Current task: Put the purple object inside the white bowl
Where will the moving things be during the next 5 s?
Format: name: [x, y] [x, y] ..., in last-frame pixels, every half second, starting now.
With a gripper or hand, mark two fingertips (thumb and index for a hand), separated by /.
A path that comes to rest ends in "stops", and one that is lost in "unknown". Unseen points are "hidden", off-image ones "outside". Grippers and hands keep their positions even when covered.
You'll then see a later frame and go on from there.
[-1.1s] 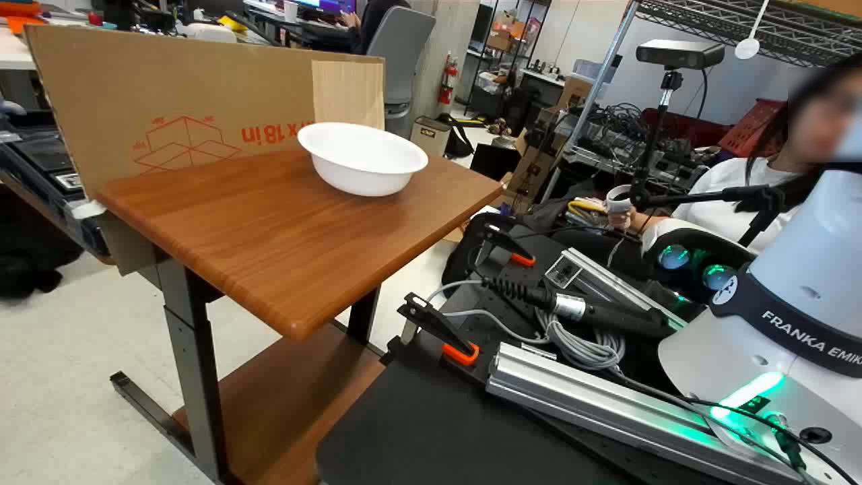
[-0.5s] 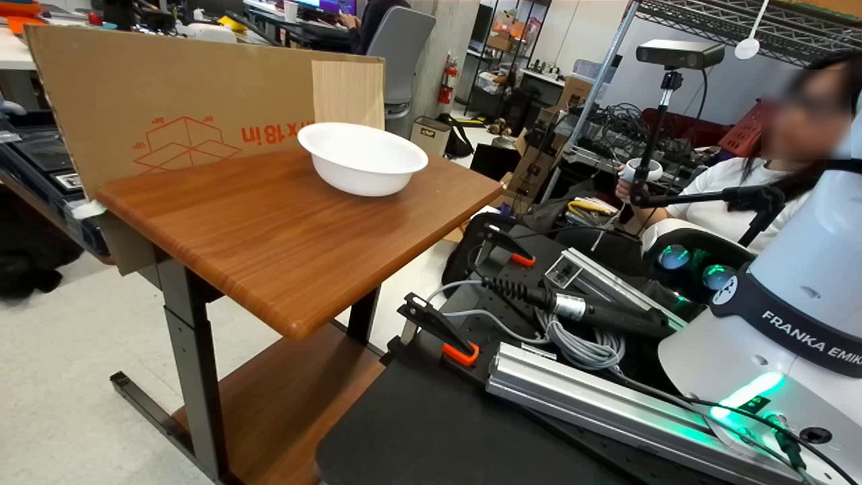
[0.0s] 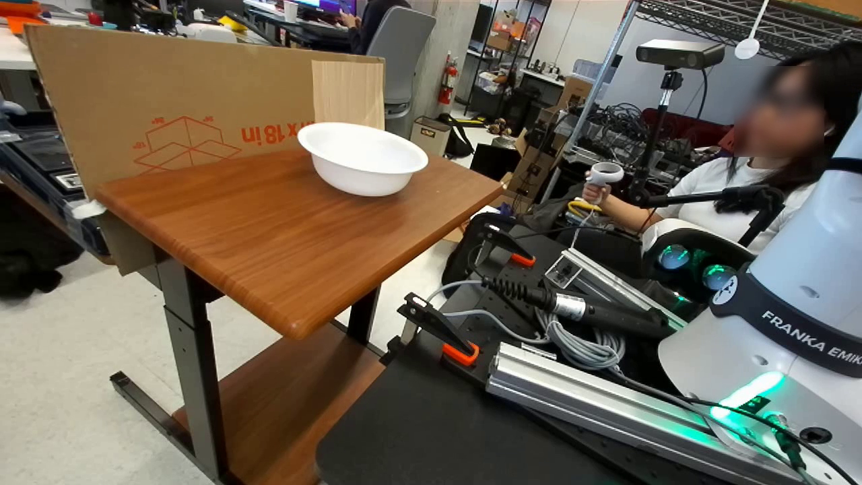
operator's hand: [599, 185]/[586, 187] [574, 193]/[560, 196] [548, 202]/[534, 204] [544, 203]/[531, 205] [586, 188]/[573, 191] [592, 190]/[579, 194] [585, 198]/[572, 201] [579, 205]/[566, 208] [572, 216]/[560, 219] [566, 237]/[555, 240] outside
gripper: outside outside outside [473, 4]/outside [465, 9]/outside [469, 14]/[468, 7] [452, 3]/[456, 7] [410, 18]/[405, 25] [430, 28]/[420, 26] [414, 54]/[402, 52] [404, 83]/[390, 89]

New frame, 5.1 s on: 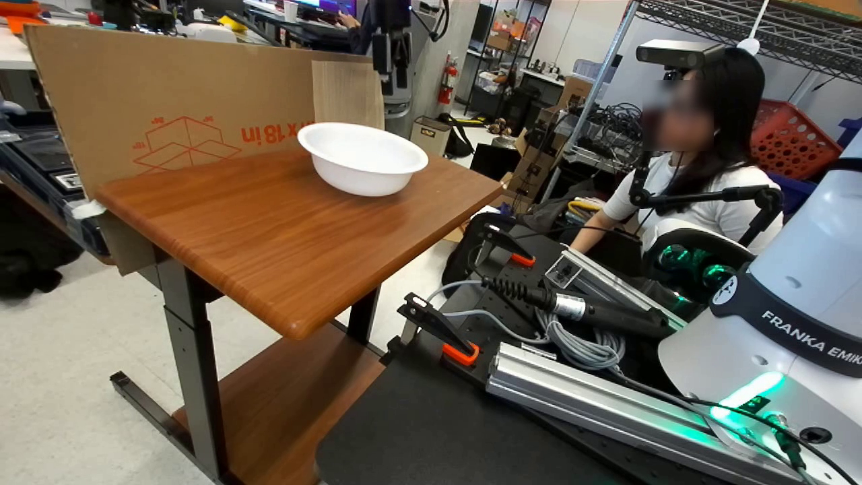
purple toy grapes: hidden hidden hidden hidden hidden hidden hidden hidden [394, 115] [376, 101] [365, 141]
operator's hand: outside outside outside outside outside outside outside [606, 240]/[597, 252] [634, 220]/[630, 237] [640, 253]/[635, 264] [645, 275]/[641, 283]
gripper: [404, 87]/[390, 94] [405, 110]/[392, 122] [396, 117]/[384, 130] [387, 120]/[381, 136] [371, 108]/[374, 124] [368, 116]/[372, 133] [368, 127]/[372, 143] [373, 133]/[374, 142] [384, 109]/[385, 118] [355, 83]/[358, 95] [342, 135]/[347, 150]

